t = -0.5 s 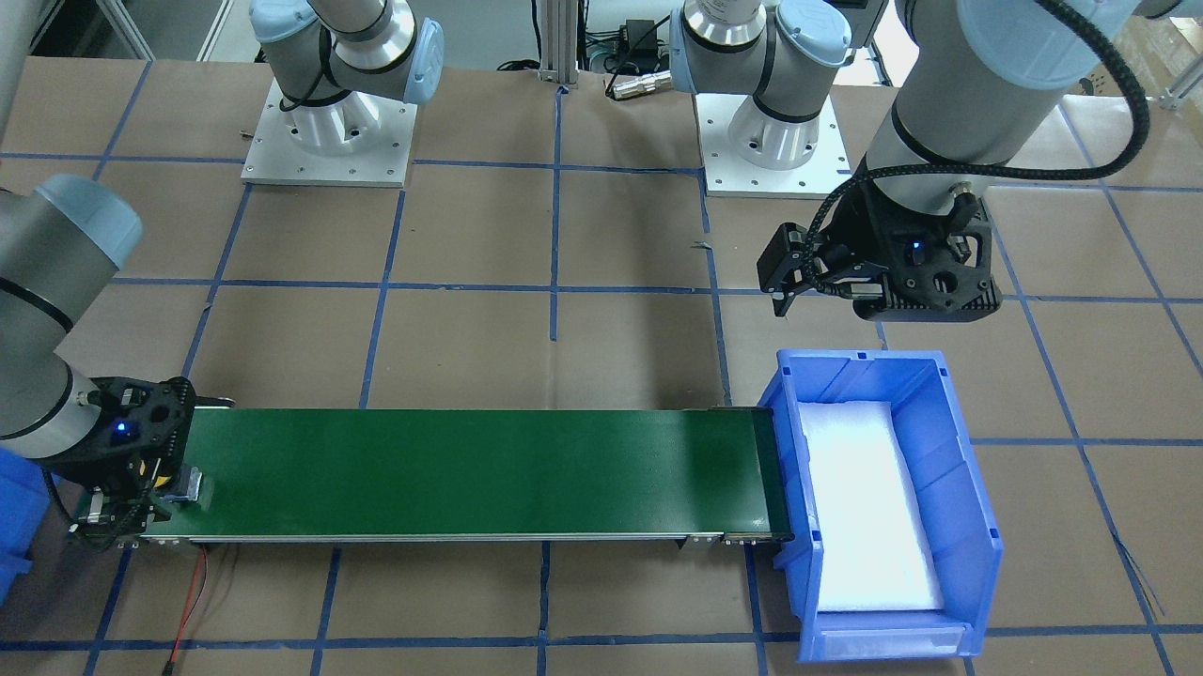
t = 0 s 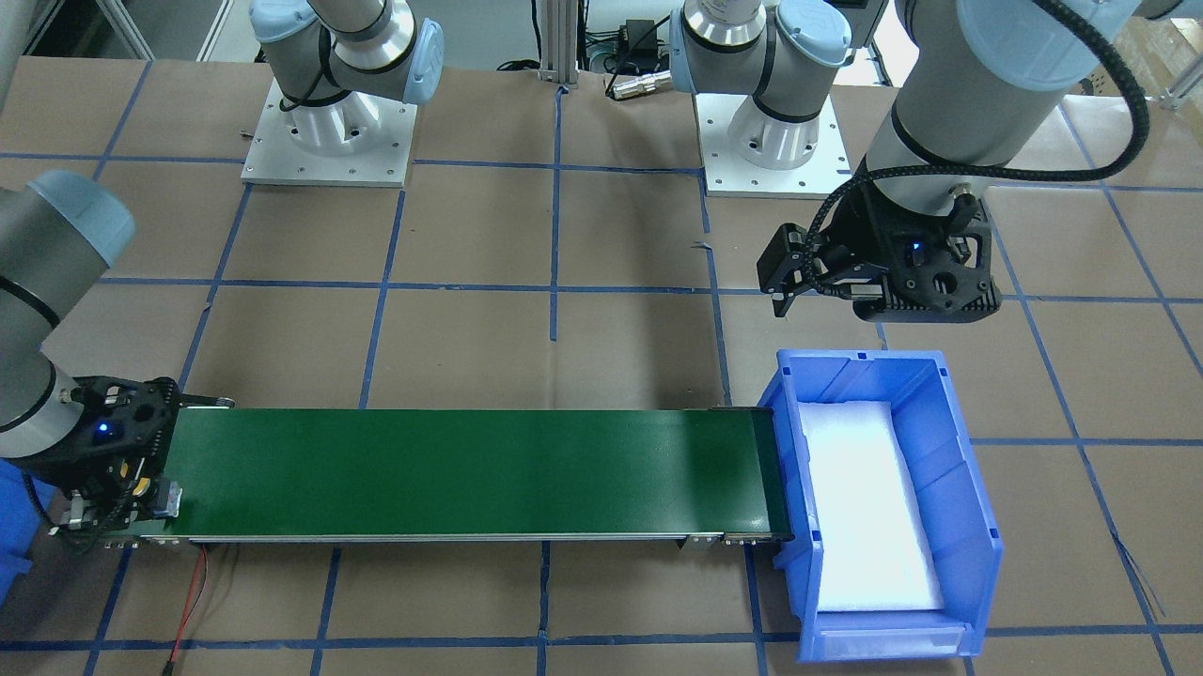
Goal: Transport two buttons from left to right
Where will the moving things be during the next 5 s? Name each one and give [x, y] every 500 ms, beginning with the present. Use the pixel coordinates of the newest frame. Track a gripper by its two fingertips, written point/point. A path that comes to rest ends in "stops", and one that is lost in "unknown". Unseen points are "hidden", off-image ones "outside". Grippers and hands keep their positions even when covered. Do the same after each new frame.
robot's right gripper: [153, 478]/[144, 514] outside outside outside outside outside outside [125, 343]/[32, 411] [244, 355]/[141, 401] [287, 347]/[183, 365] [291, 344]/[189, 356]

